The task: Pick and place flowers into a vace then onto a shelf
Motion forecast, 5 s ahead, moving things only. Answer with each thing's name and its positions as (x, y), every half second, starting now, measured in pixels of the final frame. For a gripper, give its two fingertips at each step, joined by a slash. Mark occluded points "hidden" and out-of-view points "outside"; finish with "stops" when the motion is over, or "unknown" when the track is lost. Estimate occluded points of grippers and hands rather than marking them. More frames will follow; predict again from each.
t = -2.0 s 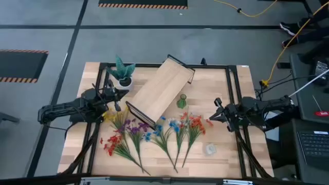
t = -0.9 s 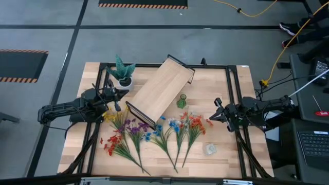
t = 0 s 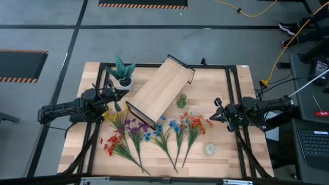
robot's left gripper: (129, 91)/(129, 91) (129, 91)/(129, 91) (129, 91)/(129, 91) (129, 91)/(129, 91) (129, 91)/(129, 91) (129, 91)/(129, 91) (129, 91)/(129, 91) (129, 91)/(129, 91) (129, 91)/(129, 91) (129, 94)/(129, 94) (129, 100)/(129, 100)

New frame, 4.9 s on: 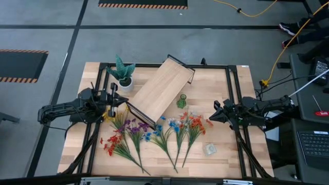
robot's right gripper: (210, 119)/(209, 119) (210, 119)/(209, 118) (209, 117)/(208, 116) (208, 105)/(208, 105) (203, 102)/(203, 101) (197, 105)/(197, 104) (193, 102)/(193, 102) (191, 102)/(192, 101) (192, 111)/(192, 110) (195, 123)/(195, 123) (193, 131)/(193, 131)

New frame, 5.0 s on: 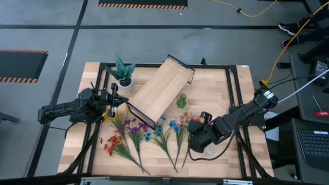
robot's left gripper: (129, 99)/(129, 100) (129, 99)/(129, 100) (127, 98)/(127, 98) (127, 98)/(127, 98) (127, 105)/(127, 105) (139, 109)/(139, 109) (142, 111)/(142, 111) stops
robot's right gripper: (193, 131)/(193, 131) (190, 130)/(190, 129) (184, 129)/(185, 129) (184, 129)/(184, 129) (184, 129)/(184, 129) (185, 133)/(185, 133) (188, 139)/(188, 139) (186, 142)/(188, 140) (185, 145)/(190, 141) (188, 144)/(193, 141) (189, 146)/(194, 144)

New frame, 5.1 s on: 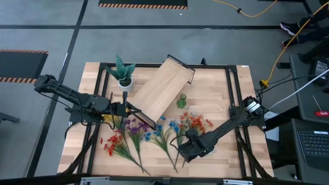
orange flower bunch: (194, 132) (195, 131) (195, 130) (192, 127) (189, 125) (190, 123) (191, 119) (191, 113) (190, 103) (190, 92) (189, 86)
robot's right gripper: (189, 146)/(194, 143) (188, 145)/(194, 143) (189, 142)/(194, 140) (193, 139)/(194, 138) (192, 137)/(193, 137) (194, 136)/(194, 136) (197, 131)/(198, 131) (196, 128)/(196, 128) (202, 114)/(202, 114) (196, 100)/(196, 100) (190, 97)/(190, 97)

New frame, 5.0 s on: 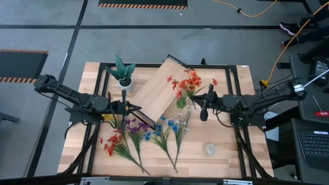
orange flower bunch: (189, 86) (192, 78) (187, 77) (194, 81) (195, 82) (192, 83) (188, 81) (189, 84) (191, 85) (189, 87) (187, 88)
robot's right gripper: (190, 97)/(190, 97) (189, 87)/(189, 87) (183, 85)/(183, 85) (189, 87)/(189, 86) (188, 89)/(188, 89) (187, 89)/(187, 89) (183, 90)/(183, 89) (185, 91)/(185, 91) (187, 91)/(187, 91) (186, 93)/(187, 91) (185, 96)/(187, 91)

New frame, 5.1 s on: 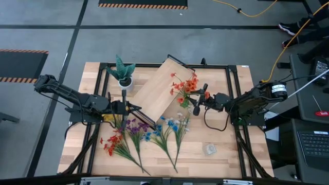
robot's right gripper: (185, 96)/(187, 91) (188, 95)/(190, 90) (190, 103)/(192, 98) (191, 111)/(192, 111) (193, 128)/(193, 128) (193, 141)/(193, 141) (186, 142)/(187, 142) (182, 145)/(186, 141) (179, 145)/(184, 141) stops

